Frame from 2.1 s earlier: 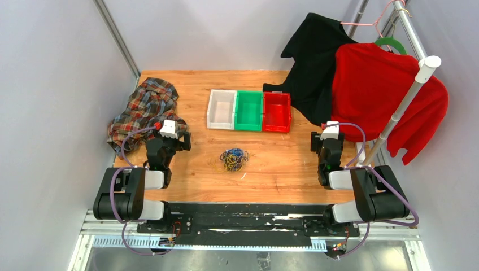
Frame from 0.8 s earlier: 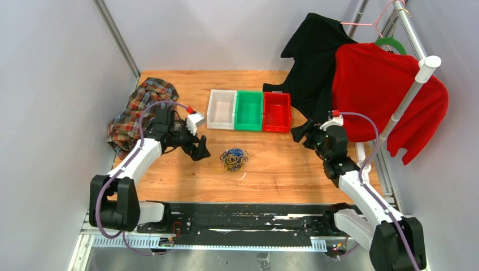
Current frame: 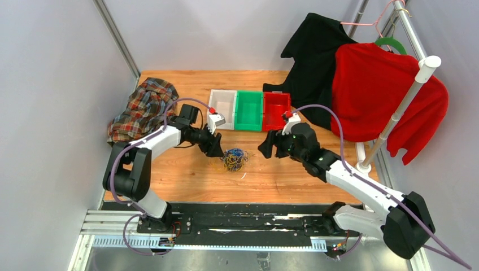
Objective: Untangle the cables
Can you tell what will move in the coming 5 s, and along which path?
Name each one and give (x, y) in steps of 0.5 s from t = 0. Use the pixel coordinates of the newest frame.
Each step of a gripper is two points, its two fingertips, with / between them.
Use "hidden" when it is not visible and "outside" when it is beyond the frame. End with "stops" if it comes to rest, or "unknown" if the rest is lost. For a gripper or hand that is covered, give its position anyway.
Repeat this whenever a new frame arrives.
blue cable: (234, 156) (234, 156) (227, 156) (222, 155) (216, 145) (222, 115) (195, 49) (213, 69) (224, 101) (238, 104) (247, 110)
blue cable: (236, 156) (236, 156) (229, 157) (223, 158) (215, 157) (223, 164) (229, 163) (233, 160) stops
yellow cable: (233, 162) (233, 162) (226, 163) (221, 164) (217, 162) (218, 168) stops
dark brown cable: (234, 160) (234, 160) (227, 161) (221, 162) (214, 160) (215, 168) stops
tangled multicoloured cable bundle: (234, 159) (234, 159) (227, 161) (222, 162) (216, 160) (217, 167) (221, 167) stops
robot's left gripper: (219, 149)/(224, 155) (224, 154)/(224, 154) (220, 149)/(220, 149) (220, 144)/(220, 144) (221, 121)/(221, 121) (211, 85)/(211, 85) (186, 28)/(186, 28) (202, 58)/(202, 58) (215, 79)/(215, 79) (232, 85)/(232, 85) (245, 94)/(245, 94)
robot's right gripper: (259, 147)/(274, 144) (248, 150)/(263, 144) (231, 149)/(245, 140) (219, 143)/(233, 134) (210, 147)/(225, 139) (224, 156)/(238, 150) (235, 160)/(248, 156) (241, 155)/(254, 152) (253, 152)/(270, 148) (264, 150)/(281, 148) (269, 147)/(286, 146)

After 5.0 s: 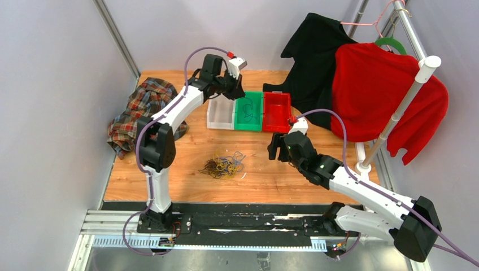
blue cable: (235, 159) (235, 159) (235, 159) (235, 159) (235, 159) (237, 154) (234, 145) (228, 120) (226, 86) (229, 102) (247, 111)
robot's left gripper: (245, 95)/(245, 95) (238, 98)/(250, 109) (235, 144)/(240, 158) (242, 155)/(245, 165) (245, 158)/(245, 158) (245, 147)/(245, 147) (242, 132)/(242, 132) (237, 117)/(237, 117) (215, 73)/(215, 73) (233, 91)/(233, 91) (254, 100)/(254, 100)
robot's right gripper: (269, 147)/(286, 146) (267, 147)/(284, 147) (265, 148)/(282, 147) (267, 148)/(283, 147) (268, 149)/(283, 148) (260, 150)/(276, 148) (235, 148)/(249, 142) (220, 144)/(233, 139) (214, 158)/(226, 153) (231, 153)/(246, 149) (265, 135)/(282, 135)

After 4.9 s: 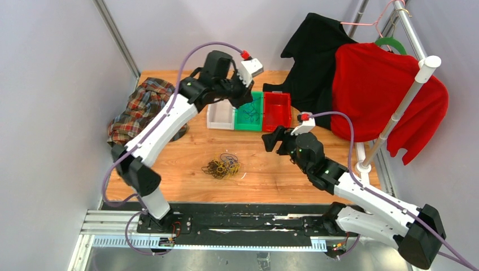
yellow cable: (221, 169) (221, 169) (221, 169) (221, 169) (221, 169) (221, 169) (220, 167) (220, 158) (226, 159) (222, 125) (218, 84)
dark brown cable: (217, 168) (217, 168) (217, 168) (217, 168) (217, 168) (217, 168) (217, 168) (218, 164) (227, 165) (222, 160) (216, 159)
robot's left gripper: (253, 100)/(253, 100) (255, 97)/(255, 97) (235, 97)/(246, 112) (222, 145)/(227, 156) (215, 152)/(215, 166) (218, 152)/(217, 163) (217, 158)/(217, 158) (218, 144)/(218, 144) (223, 142)/(223, 142) (222, 122)/(222, 122) (204, 77)/(204, 77)
robot's right gripper: (263, 135)/(280, 135) (269, 135)/(286, 136) (267, 137)/(283, 137) (257, 144)/(272, 143) (250, 148)/(264, 146) (248, 150)/(260, 147) (244, 152)/(257, 149) (227, 149)/(241, 141) (216, 145)/(229, 137) (221, 154)/(232, 148) (233, 167)/(242, 163)

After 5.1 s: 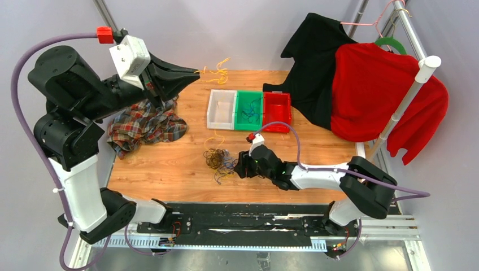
yellow cable: (217, 73) (231, 92) (242, 95) (259, 99) (276, 102) (278, 109) (278, 114) stops
robot's left gripper: (202, 72)/(202, 72) (226, 94)/(226, 94) (245, 85)/(245, 85) (269, 66)/(269, 66) (281, 77)/(281, 77) (278, 92)/(278, 92) (272, 100)/(278, 109) (240, 113)/(248, 129) (216, 146)/(220, 160) (213, 146)/(216, 158) (217, 150)/(217, 150)
robot's right gripper: (234, 168)/(243, 165) (242, 157)/(256, 152) (264, 145)/(280, 144) (282, 136)/(298, 138) (288, 132)/(304, 135) (289, 133)/(305, 136) (290, 133)/(307, 136) (283, 133)/(299, 135) (271, 139)/(287, 139) (261, 145)/(275, 144) (255, 147)/(268, 145)

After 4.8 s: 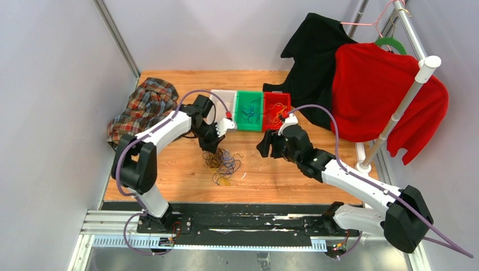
dark brown cable: (215, 159) (220, 152) (221, 157) (214, 158) (226, 137) (217, 100) (191, 66) (195, 80) (209, 94) (208, 92) (199, 87)
tangled multicoloured cable bundle: (225, 167) (228, 164) (230, 164) (227, 163) (235, 170) (237, 165) (203, 138) (187, 139) (206, 156) (210, 159) (214, 169)
robot's left gripper: (216, 152)/(216, 152) (219, 142)/(219, 142) (223, 145)/(223, 145) (227, 142)/(227, 142) (218, 105)/(218, 105) (194, 47)/(194, 47) outside (184, 28)/(184, 28) (193, 43)/(193, 43) (190, 33)/(190, 33) outside
robot's right gripper: (258, 146)/(271, 145) (239, 146)/(254, 142) (221, 143)/(235, 136) (215, 141)/(229, 136) (233, 160)/(245, 157) (239, 164)/(251, 162) (250, 171)/(250, 171) (223, 137)/(237, 130) (200, 129)/(212, 117) (201, 134)/(204, 132) (214, 164)/(217, 163)

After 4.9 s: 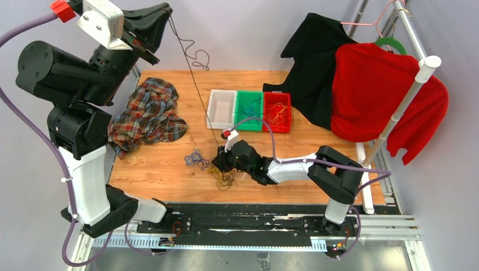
dark brown cable: (201, 88) (190, 76) (206, 134) (207, 162) (209, 170) (220, 172) (212, 172) (210, 171) (208, 166) (205, 158) (207, 141)
tangled multicoloured cable bundle: (213, 169) (218, 171) (235, 169) (236, 174) (241, 185) (237, 185) (237, 184) (237, 184) (238, 176) (242, 176) (242, 177)
robot's left gripper: (169, 5)/(169, 5) outside (176, 90)/(178, 91) (205, 134)/(212, 155) (222, 138)/(222, 161) (222, 155)/(220, 171) (226, 160)/(224, 170) (225, 163)/(225, 163) (223, 154)/(223, 154) (220, 142)/(220, 142) (211, 105)/(211, 105)
robot's right gripper: (212, 161)/(214, 160) (221, 168)/(225, 165) (233, 155)/(233, 155) (225, 161)/(225, 160) (219, 175)/(219, 174) (220, 175)/(220, 174) (221, 171)/(221, 170) (221, 170)/(222, 169) (228, 157)/(233, 149) (235, 158)/(239, 153) (243, 162)/(244, 161)

